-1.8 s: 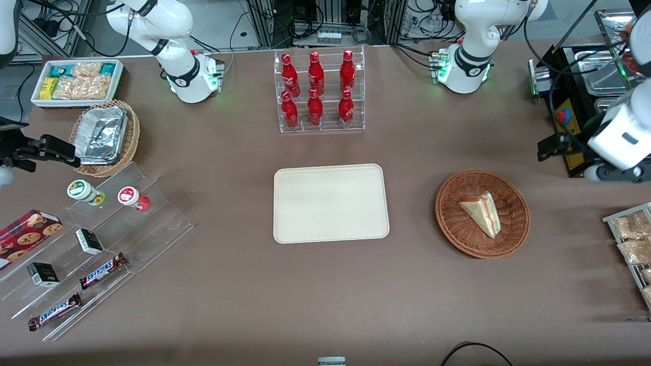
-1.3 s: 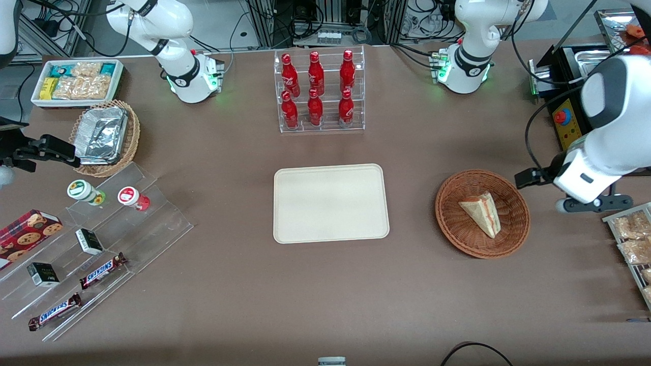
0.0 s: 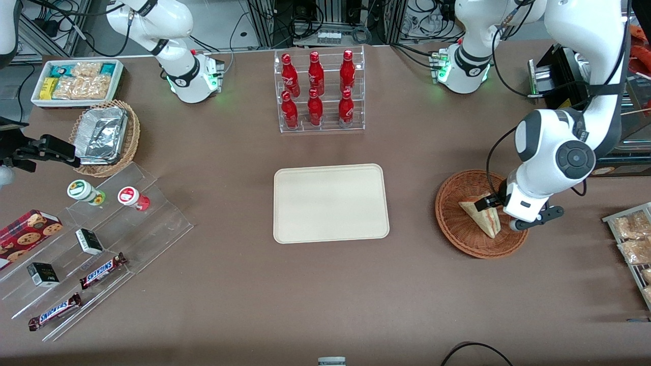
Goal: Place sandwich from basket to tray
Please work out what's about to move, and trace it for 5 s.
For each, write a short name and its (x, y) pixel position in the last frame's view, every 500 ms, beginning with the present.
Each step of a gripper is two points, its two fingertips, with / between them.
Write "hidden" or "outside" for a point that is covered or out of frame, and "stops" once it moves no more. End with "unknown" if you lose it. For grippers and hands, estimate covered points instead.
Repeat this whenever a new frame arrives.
triangular sandwich: (482, 213) (482, 213) (482, 213) (482, 213) (484, 209) (486, 206) (457, 203) (410, 202) (362, 203) (340, 201) (329, 198)
gripper: (480, 208)/(507, 198) (475, 208)/(501, 198) (473, 212)/(498, 202) (474, 212)/(492, 205) (482, 210)/(489, 208) (496, 201)/(500, 200) (459, 194)/(464, 193) (405, 190)/(410, 189) (356, 194)/(361, 194) (332, 193)/(336, 193) (324, 187)/(329, 187)

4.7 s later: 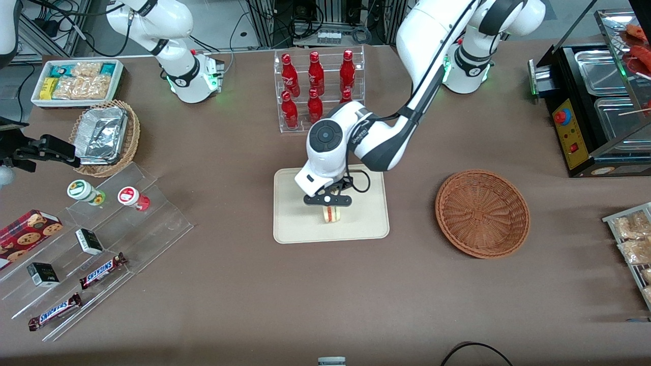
gripper: (328, 191)/(333, 191) (324, 187)/(328, 187) (321, 188)/(334, 188) (317, 196)/(344, 195) (328, 196)/(358, 189) (364, 199)/(396, 187) (422, 197)/(455, 180) (497, 172)/(535, 159) (533, 140)/(574, 133) (535, 120)/(577, 117) (544, 134)/(587, 130)

